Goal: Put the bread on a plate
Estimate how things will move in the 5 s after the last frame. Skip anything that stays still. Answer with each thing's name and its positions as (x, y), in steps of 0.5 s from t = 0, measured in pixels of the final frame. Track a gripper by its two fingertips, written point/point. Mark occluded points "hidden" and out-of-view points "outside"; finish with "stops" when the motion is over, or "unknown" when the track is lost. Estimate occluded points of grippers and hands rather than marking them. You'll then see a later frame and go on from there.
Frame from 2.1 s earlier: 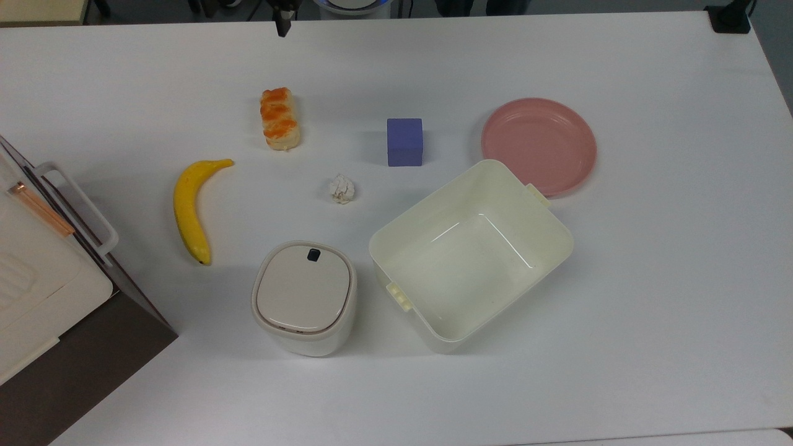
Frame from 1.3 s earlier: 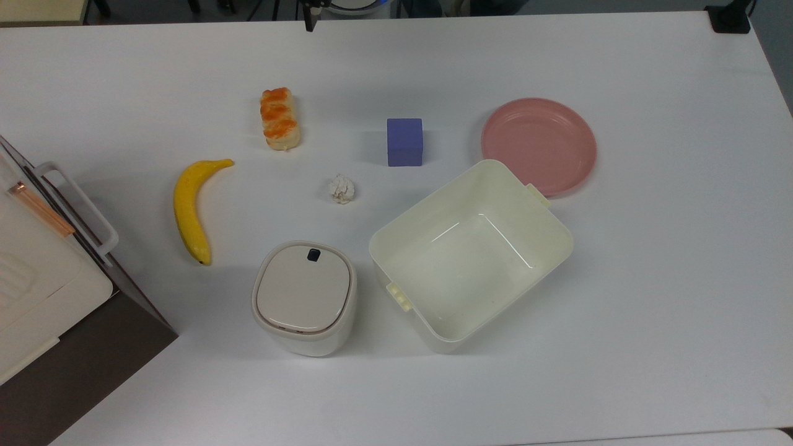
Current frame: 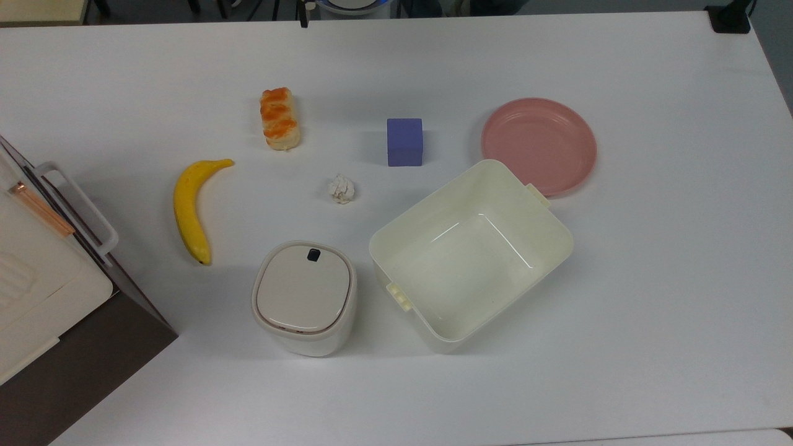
golden bread roll: (280, 119) (280, 119) (280, 119) (280, 119) (280, 119) (280, 119) (280, 119) (279, 119) (293, 117) (371, 103) (490, 110)
robot gripper: (226, 17)/(304, 27) (226, 17)/(304, 26) (227, 16)/(306, 24) (232, 19)/(307, 23) (236, 63)/(304, 67) (256, 93)/(313, 91) (254, 109)/(310, 107) (259, 115)/(300, 114) (274, 110)/(311, 110) (352, 96)/(384, 88) (476, 102)/(496, 88)

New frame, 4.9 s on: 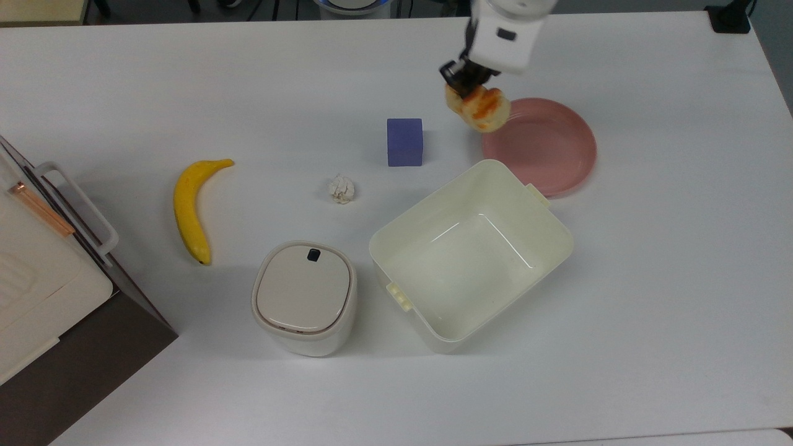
golden bread roll: (477, 104) (530, 127) (540, 132) (533, 141) stops
robot gripper: (462, 97)/(483, 83) (517, 120)/(537, 105) (527, 127)/(546, 113) (499, 138)/(546, 117) (488, 136)/(539, 125) outside outside outside outside outside outside

